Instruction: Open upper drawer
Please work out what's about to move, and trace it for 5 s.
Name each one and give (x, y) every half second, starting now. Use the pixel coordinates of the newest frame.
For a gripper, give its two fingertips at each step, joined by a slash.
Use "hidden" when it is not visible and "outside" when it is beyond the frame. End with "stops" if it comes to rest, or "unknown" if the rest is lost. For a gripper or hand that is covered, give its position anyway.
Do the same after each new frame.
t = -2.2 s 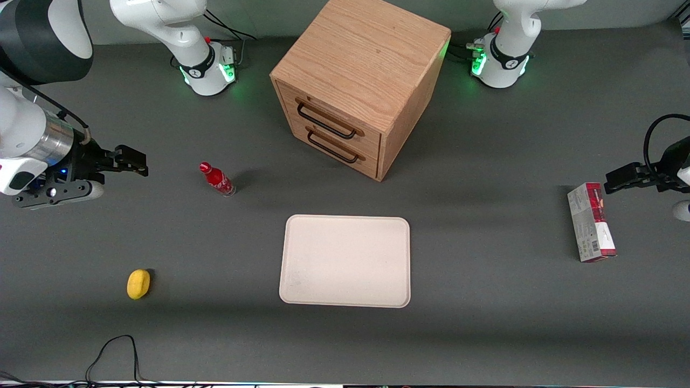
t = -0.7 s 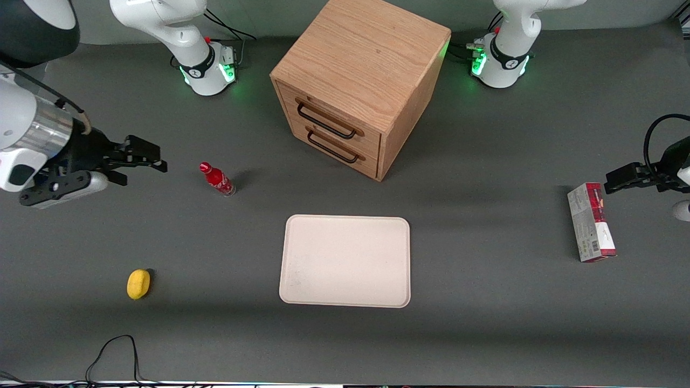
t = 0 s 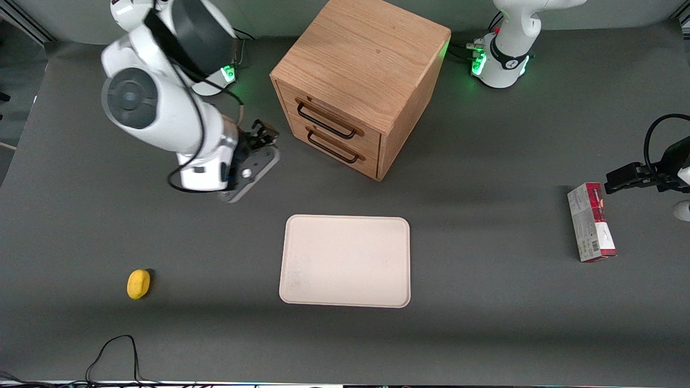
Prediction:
gripper: (244, 176)/(272, 148) (292, 159)/(312, 128) (302, 150)/(319, 119) (306, 144)/(323, 114) (308, 142)/(325, 112) (309, 143)/(325, 114) (309, 143)/(325, 114) (307, 145)/(324, 116) (308, 147)/(324, 118) (310, 150)/(327, 121) (311, 154)/(328, 125)

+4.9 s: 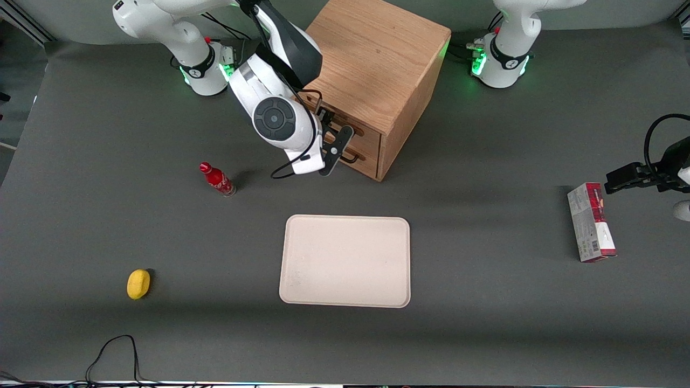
upper wooden drawer: (357, 75) (355, 78) (349, 86) (343, 96) (340, 101) (336, 108) (332, 114) (329, 118) (326, 123) (322, 128) (319, 132)
gripper: (311, 153)/(328, 125) (311, 155)/(327, 126) (304, 166)/(320, 137) (300, 175)/(316, 146) (296, 181)/(312, 152) (290, 188)/(306, 158) (285, 194)/(301, 164) (281, 199)/(298, 169) (276, 204)/(294, 174) (271, 210)/(289, 181) (265, 215)/(284, 186)

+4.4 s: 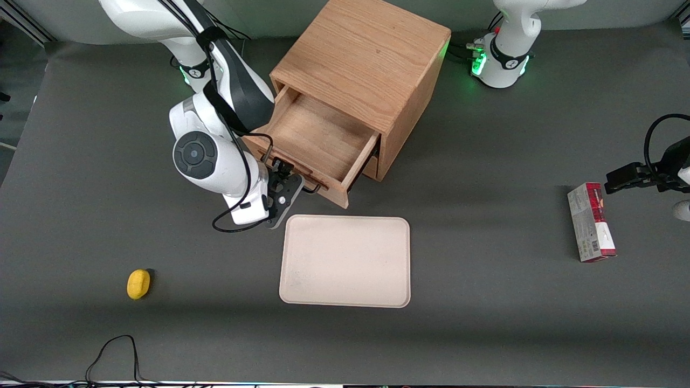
upper wooden drawer: (322, 127) (320, 131) (317, 135) (315, 139) (311, 145) (308, 150) stops
gripper: (272, 209)/(290, 180) (266, 214)/(285, 185) (262, 218)/(282, 188) (261, 221)/(281, 192) (255, 227)/(275, 198) (250, 234)/(271, 204) (241, 233)/(262, 202) (188, 213)/(213, 183) (120, 181)/(157, 167) (100, 178)/(138, 172) (98, 174)/(135, 169)

